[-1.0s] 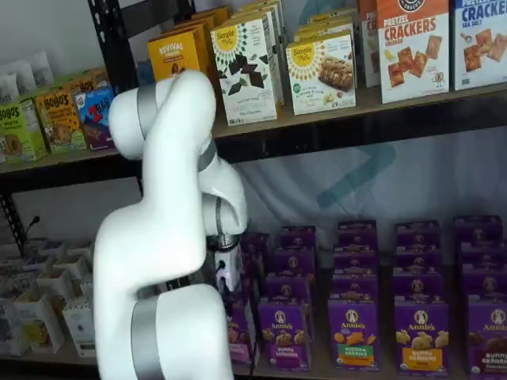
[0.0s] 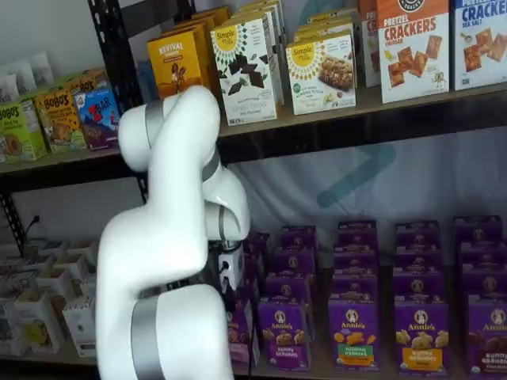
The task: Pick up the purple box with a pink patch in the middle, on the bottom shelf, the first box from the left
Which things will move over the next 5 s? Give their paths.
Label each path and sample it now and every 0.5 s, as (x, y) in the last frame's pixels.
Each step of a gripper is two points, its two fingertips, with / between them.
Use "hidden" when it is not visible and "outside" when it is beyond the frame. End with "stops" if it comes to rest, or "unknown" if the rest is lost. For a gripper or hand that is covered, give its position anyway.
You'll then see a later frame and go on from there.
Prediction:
gripper: (231, 308)/(240, 285) (231, 316)/(239, 292) (232, 326)/(240, 303) (233, 330)/(241, 306) (234, 328)/(240, 310) (234, 329)/(240, 312) (236, 327)/(240, 315) (237, 326)/(241, 316) (236, 326)/(240, 315) (235, 323)/(238, 313) (234, 322)/(238, 312)

